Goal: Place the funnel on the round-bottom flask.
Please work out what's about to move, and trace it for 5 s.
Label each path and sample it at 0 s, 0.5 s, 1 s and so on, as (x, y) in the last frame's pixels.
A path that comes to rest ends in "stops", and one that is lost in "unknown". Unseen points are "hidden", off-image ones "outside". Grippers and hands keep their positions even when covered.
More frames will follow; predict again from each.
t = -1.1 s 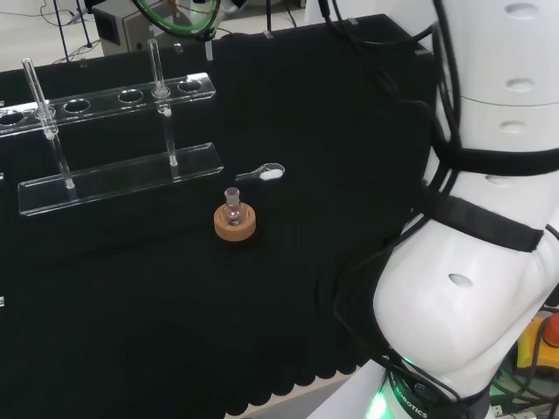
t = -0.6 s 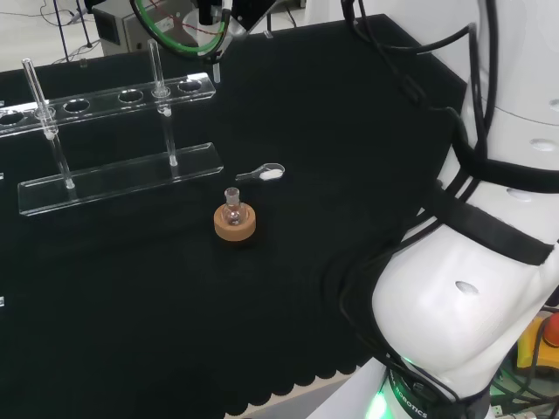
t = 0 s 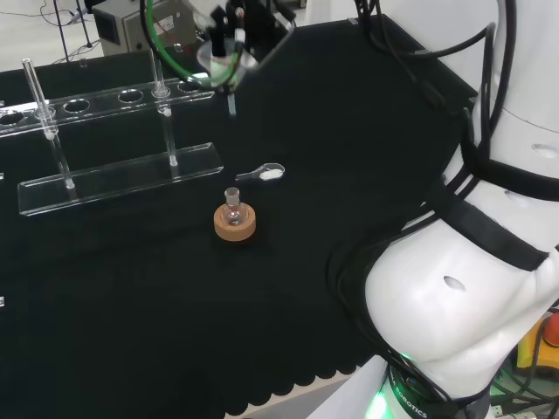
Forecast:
translucent plastic funnel: (225, 72) (236, 107) (235, 120) (232, 131) (230, 135) (229, 141) (227, 146) (226, 150) (223, 155) stops
robot's hand: (221, 63) (231, 104) (231, 118) (228, 130) (227, 133) (223, 142) (220, 148) (220, 151) (218, 154) stops

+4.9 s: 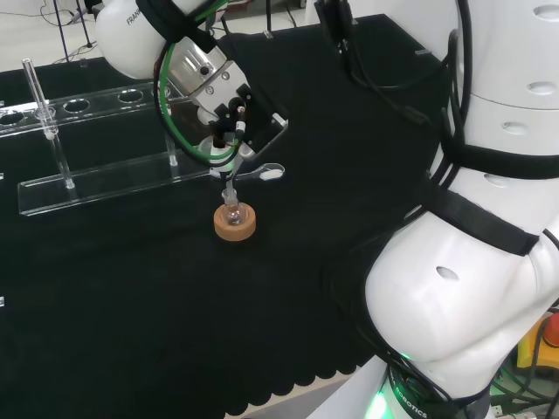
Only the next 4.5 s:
translucent plastic funnel: (224, 158) (228, 158) (233, 157) (229, 158) (228, 161) (231, 163) (238, 171) stops
robot's hand: (219, 158) (223, 158) (228, 158) (223, 160) (222, 162) (224, 164) (224, 156) (210, 151) (211, 137) (236, 113)

